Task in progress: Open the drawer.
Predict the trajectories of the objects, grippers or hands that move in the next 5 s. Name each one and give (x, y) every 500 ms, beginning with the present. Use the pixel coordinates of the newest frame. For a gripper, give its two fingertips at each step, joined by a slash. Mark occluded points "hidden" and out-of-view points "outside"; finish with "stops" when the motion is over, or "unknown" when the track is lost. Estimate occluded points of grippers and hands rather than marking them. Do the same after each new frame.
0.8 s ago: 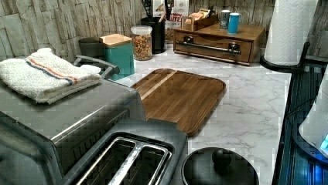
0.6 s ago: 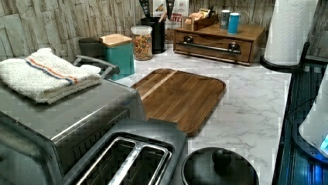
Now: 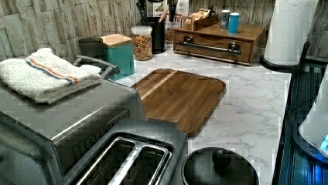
black robot gripper: (146, 24)/(172, 21) (160, 35)/(178, 29) (176, 34)/(190, 27) (191, 33)/(201, 25) (194, 39)/(202, 30) (197, 53)/(204, 42) (198, 55)/(206, 43) (197, 56)/(206, 44) (195, 58)/(204, 46) (195, 60)/(204, 48) (191, 65)/(200, 52)

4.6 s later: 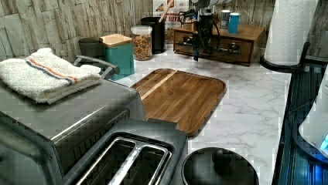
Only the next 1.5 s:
wooden drawer with metal handle: (217, 43) (213, 47) (209, 51) (204, 54)
black robot gripper: (196, 61)/(204, 49) (190, 66)/(199, 53) (184, 71)/(194, 57) (178, 76)/(189, 62)

